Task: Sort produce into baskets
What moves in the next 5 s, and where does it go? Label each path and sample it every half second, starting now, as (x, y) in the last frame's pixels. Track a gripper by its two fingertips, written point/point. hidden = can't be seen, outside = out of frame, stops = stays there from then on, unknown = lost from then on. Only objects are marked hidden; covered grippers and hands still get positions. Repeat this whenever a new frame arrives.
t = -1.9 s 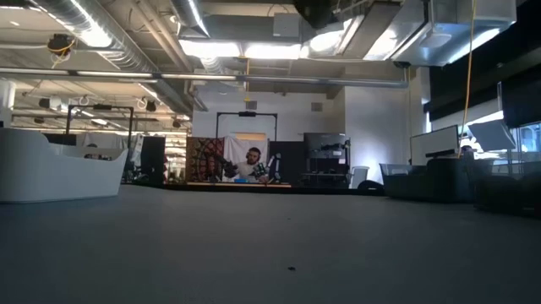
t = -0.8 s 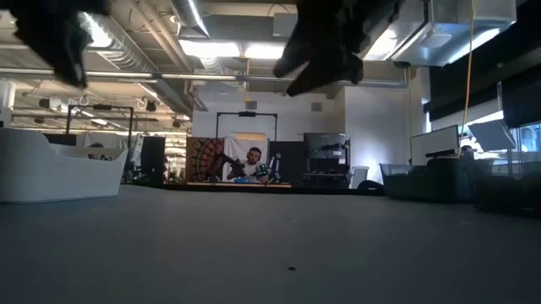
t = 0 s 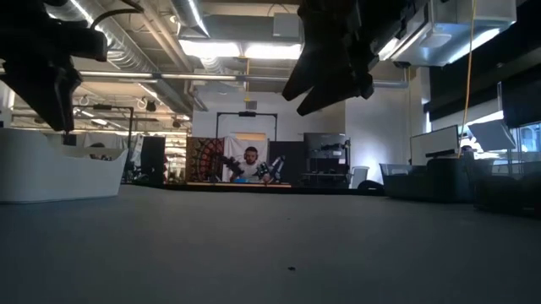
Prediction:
robot's left gripper: (70, 131)/(62, 130) (81, 120)/(69, 118) (139, 81)/(136, 79) (160, 42)/(160, 42) (164, 12)/(163, 11) (164, 11)/(163, 11) (164, 11)/(163, 11) (164, 2)/(163, 1) (135, 14)/(134, 13) (126, 47)/(125, 46) (135, 67)/(135, 66)
robot's right gripper: (285, 99)/(299, 115) (284, 99)/(299, 114) (280, 82)/(283, 88) (291, 90)/(291, 90) (345, 73)/(345, 75) (388, 74)/(387, 75) (410, 79)/(409, 80) (419, 95)/(418, 96) (420, 102)/(420, 103) stops

